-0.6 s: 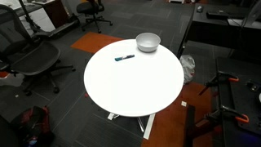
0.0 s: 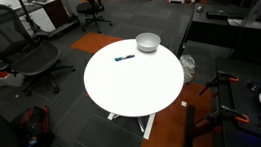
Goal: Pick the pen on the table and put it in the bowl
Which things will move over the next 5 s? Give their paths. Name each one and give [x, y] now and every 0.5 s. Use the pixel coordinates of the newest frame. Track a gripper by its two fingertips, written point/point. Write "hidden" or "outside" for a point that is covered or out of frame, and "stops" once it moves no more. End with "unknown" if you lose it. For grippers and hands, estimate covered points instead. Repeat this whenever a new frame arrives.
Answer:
gripper: outside outside [156, 1]/[156, 11] [141, 19]/[143, 29] [134, 32]/[136, 41] [129, 40]/[131, 49] [126, 46]/[128, 55] [124, 49]/[127, 58] [124, 52]/[126, 59] [124, 56]/[125, 59] [123, 55]/[123, 57]

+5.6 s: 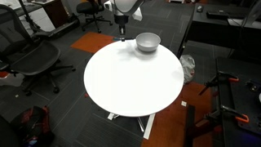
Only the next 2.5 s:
teal and black marker pen: [123, 39] [132, 29] [141, 30] [144, 34] [145, 40] [146, 45]
gripper: [123, 39]/[123, 41] [132, 29]/[132, 31] [142, 29]/[141, 31] [145, 32]/[145, 33] [147, 34]/[146, 37] [148, 31]/[146, 38]

